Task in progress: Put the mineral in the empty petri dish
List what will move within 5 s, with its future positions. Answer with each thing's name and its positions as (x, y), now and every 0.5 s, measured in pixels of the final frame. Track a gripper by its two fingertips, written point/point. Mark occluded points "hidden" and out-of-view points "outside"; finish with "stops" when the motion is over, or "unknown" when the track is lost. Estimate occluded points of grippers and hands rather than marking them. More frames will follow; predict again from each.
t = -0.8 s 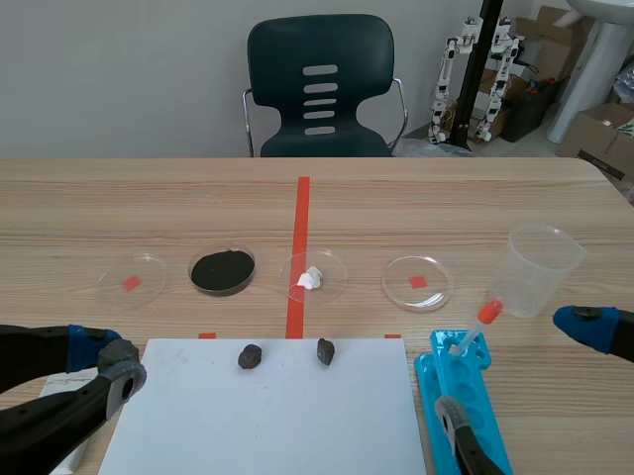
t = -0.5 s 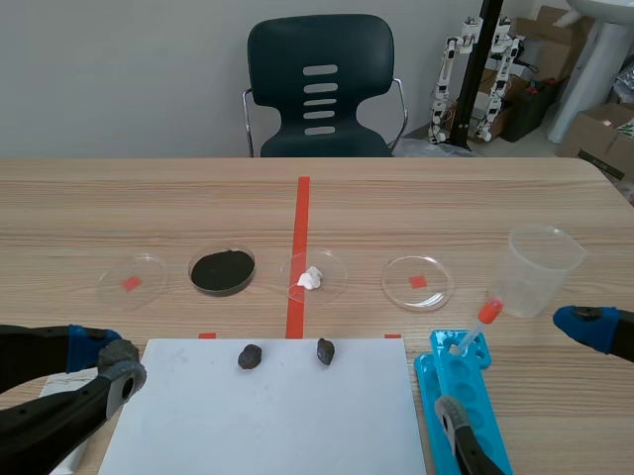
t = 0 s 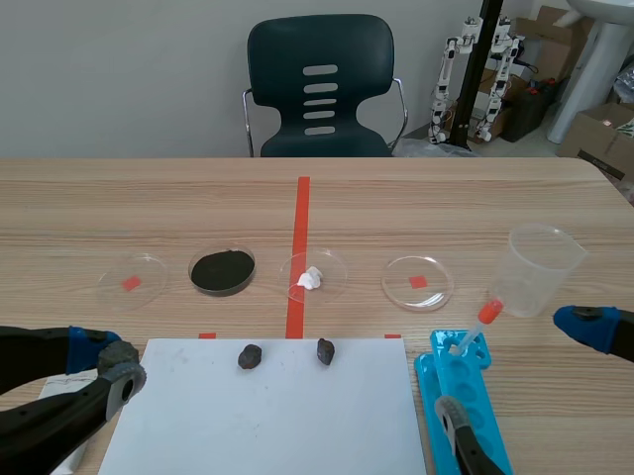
dark gray mineral: (118, 359) (118, 357) (119, 303) (120, 270) hidden hidden hidden hidden hidden hidden hidden
robot's left gripper: (111, 351)/(123, 367) (112, 349)/(124, 365) (117, 318)/(129, 333) (116, 252)/(128, 256) (88, 238)/(100, 238) (123, 253)/(134, 254) (119, 269)/(130, 270) (123, 267)/(134, 267) (104, 267)/(156, 268) (88, 255)/(149, 260) (88, 255)/(148, 260)

